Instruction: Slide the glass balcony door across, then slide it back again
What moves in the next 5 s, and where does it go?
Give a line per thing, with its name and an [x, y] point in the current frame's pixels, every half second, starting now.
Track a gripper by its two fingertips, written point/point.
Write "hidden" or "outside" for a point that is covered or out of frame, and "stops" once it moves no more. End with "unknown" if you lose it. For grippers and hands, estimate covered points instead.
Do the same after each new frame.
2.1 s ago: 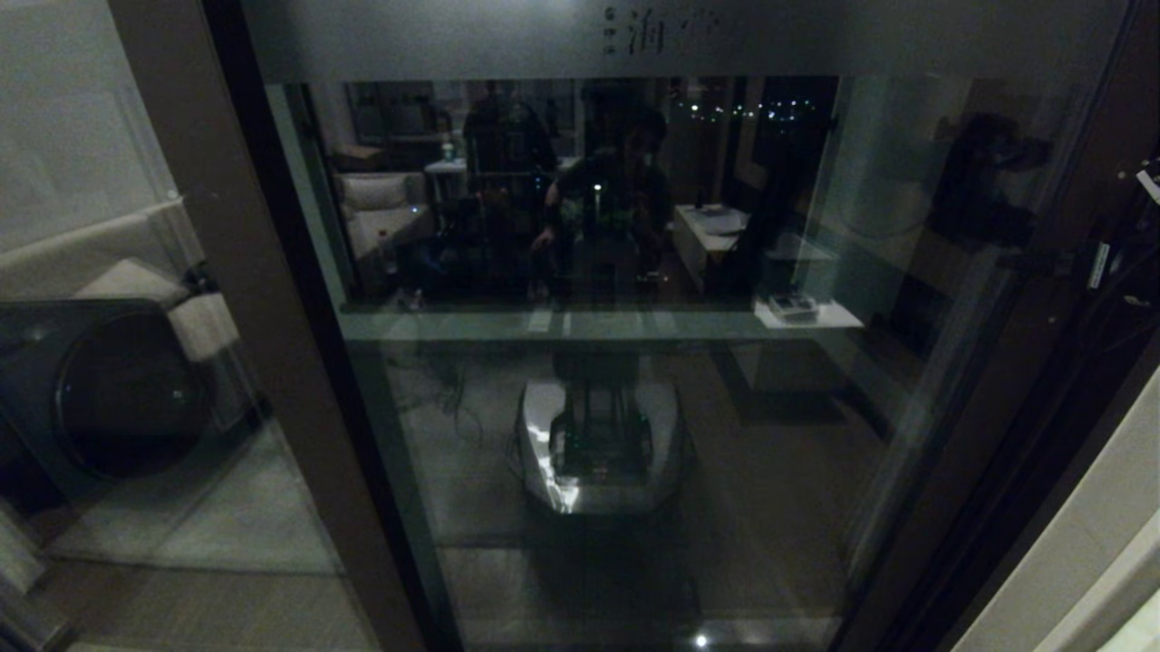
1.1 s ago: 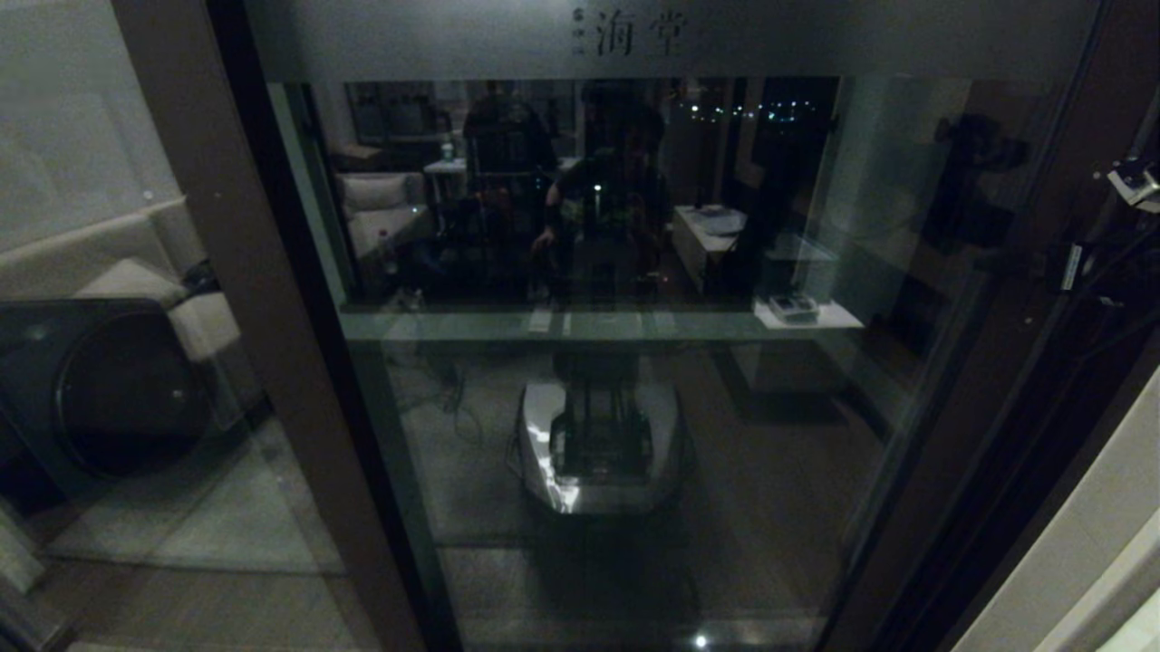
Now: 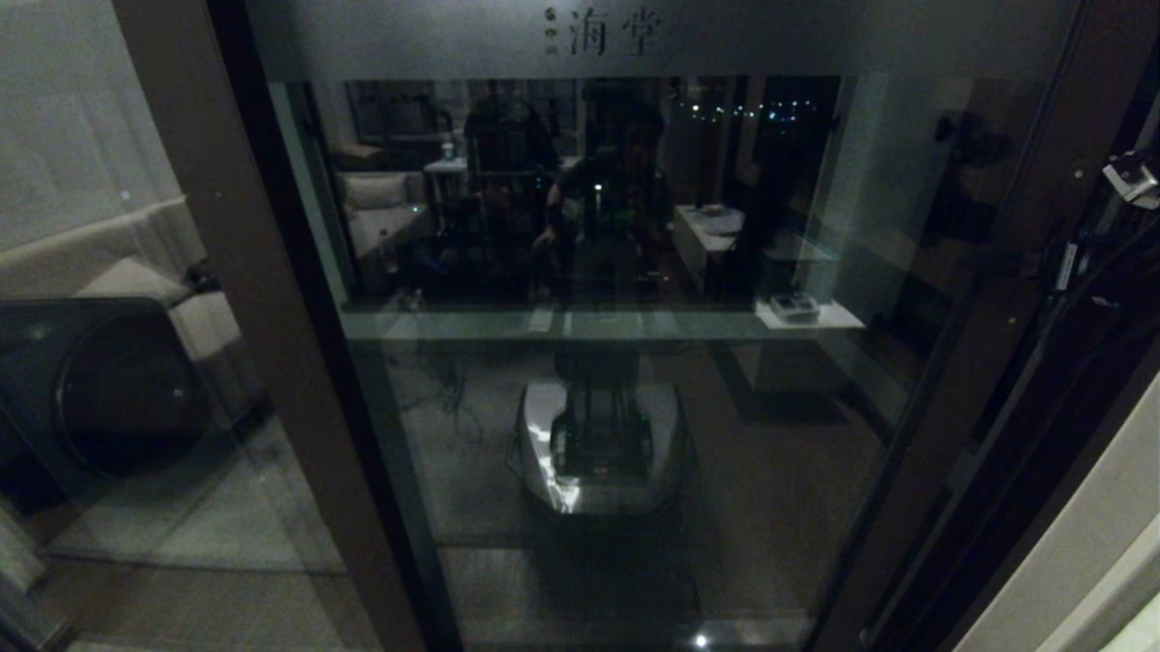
right gripper: [1024, 264]/[1029, 261] [1063, 248]/[1069, 245] outside outside outside outside outside [1083, 223]/[1088, 219] [1058, 238]/[1063, 235] [1047, 243]/[1053, 239] [1036, 246]/[1041, 242]

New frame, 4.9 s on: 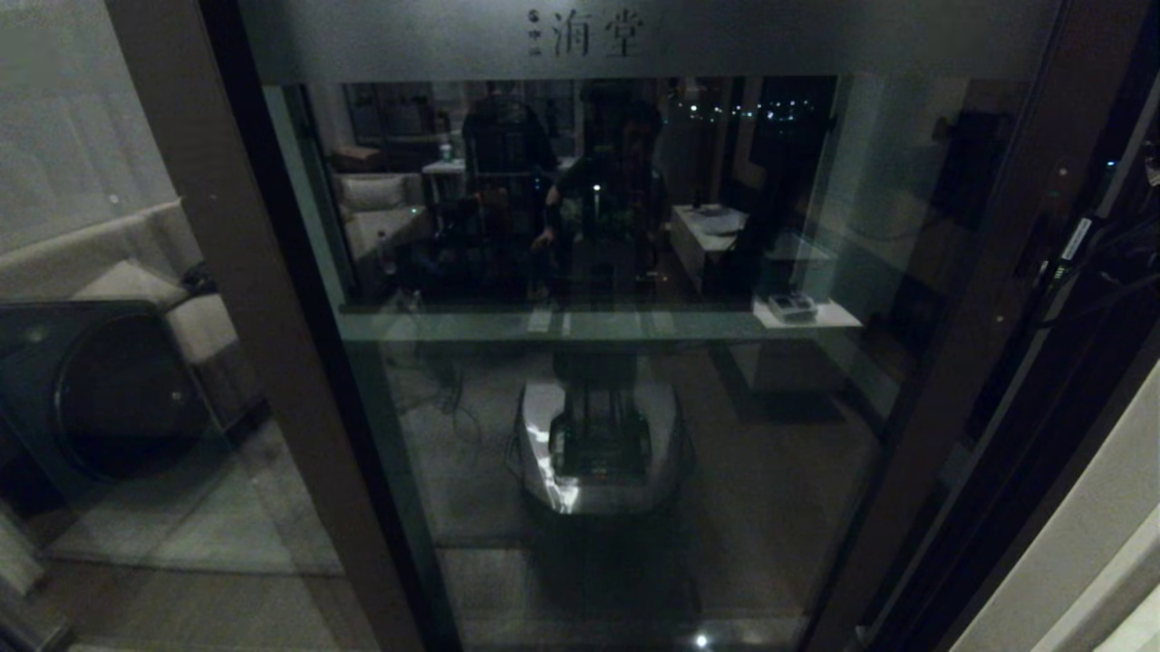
sliding glass door: [616, 312] [580, 312] [545, 312] [524, 312] [507, 312] [492, 312] [477, 312] [466, 312] stops
right gripper: [1040, 246]/[1046, 243] [1006, 245]/[1012, 241] [973, 244]/[978, 241] [954, 243]/[960, 239] [939, 243]/[945, 239] [924, 243]/[930, 240] [909, 244]/[914, 240] [903, 244]/[909, 241] [943, 244]/[948, 241] [1002, 233]/[1007, 229] [987, 221]/[993, 217]

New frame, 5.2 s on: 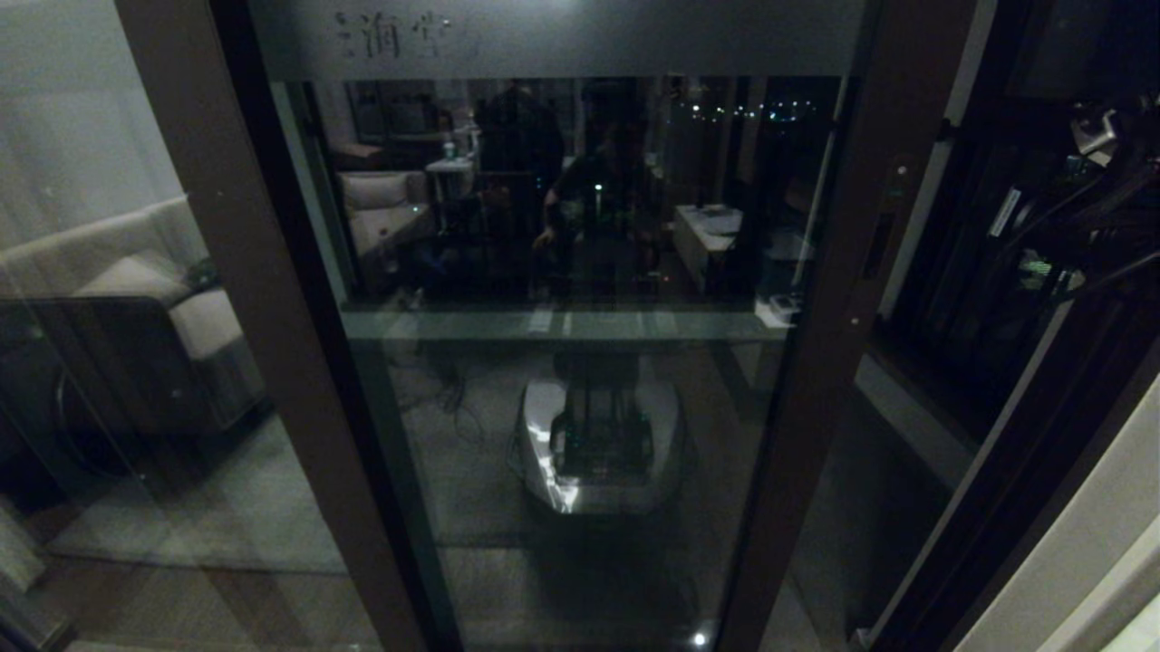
sliding glass door: [466, 312] [466, 312] [466, 312] [466, 312] [460, 312] [445, 312] [426, 312] [420, 312] [417, 312] [411, 312] [398, 312]
right gripper: [964, 217]/[970, 214] [929, 226]/[934, 223] [910, 230]/[916, 226] [900, 232]/[906, 228] [893, 233]/[899, 229] [875, 238]/[881, 234] [850, 244]/[855, 240] [842, 244]/[847, 241] [836, 245]/[841, 242] [826, 249]/[832, 245] [807, 257]/[812, 253]

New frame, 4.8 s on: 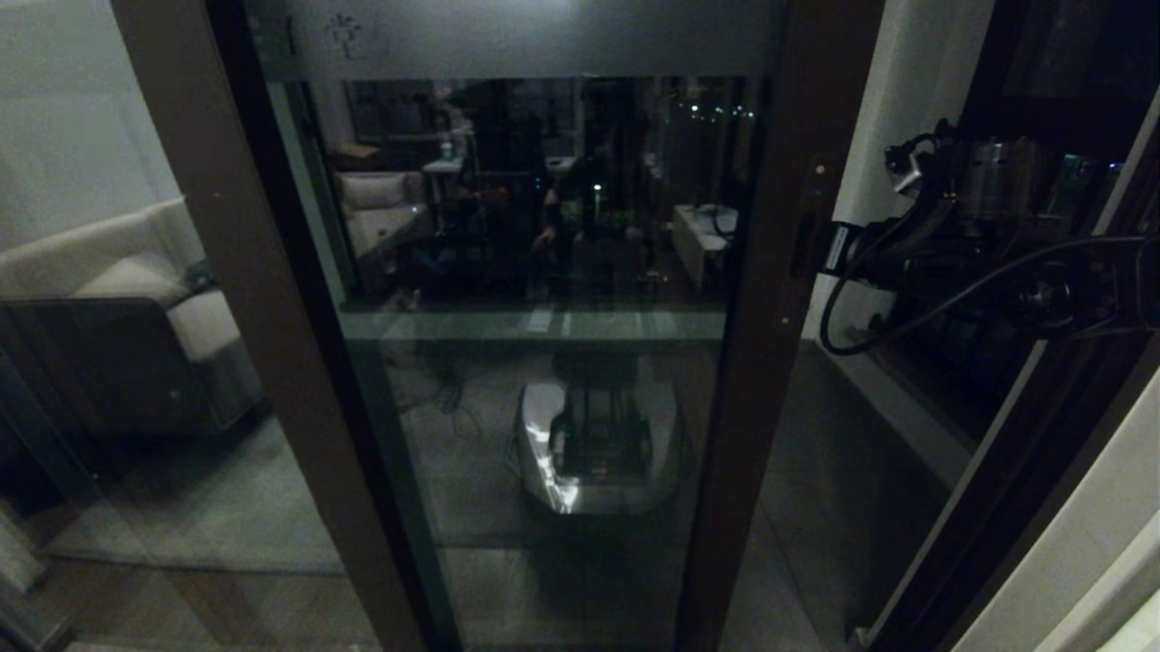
sliding glass door: [404, 312] [389, 312] [377, 312] [368, 312] [361, 312] [358, 312] [353, 312] [344, 312] [332, 312] [319, 312] [315, 312]
right gripper: [816, 254]/[821, 250] [793, 261]/[798, 257] [776, 266]/[781, 262] [764, 266]/[769, 263] [755, 269]/[760, 266] [748, 274]/[754, 271] [741, 279]/[746, 275] [729, 285]/[735, 281] [715, 292]/[720, 288] [701, 298]/[706, 295] outside

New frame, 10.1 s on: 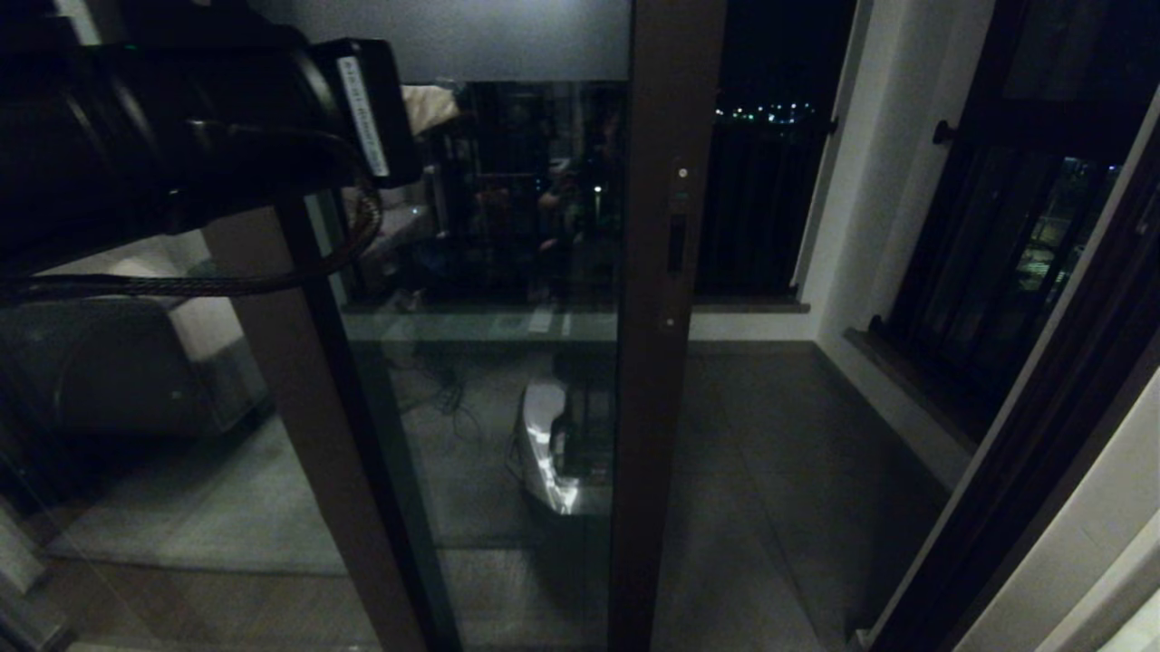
sliding glass door: [315, 312] [315, 312] [315, 312] [315, 312] [315, 312] [313, 312] [312, 312] [302, 312] [291, 313] [279, 314] [262, 315]
left gripper: [402, 112]/[391, 112] [611, 119]/[600, 119] [707, 207]/[696, 207] [723, 239]/[712, 239] [697, 269]/[686, 269] [694, 275]/[683, 275] [691, 281]/[680, 281] [677, 272]/[666, 272] [663, 263]/[653, 263] [647, 253]/[636, 253] [626, 242]/[615, 242]

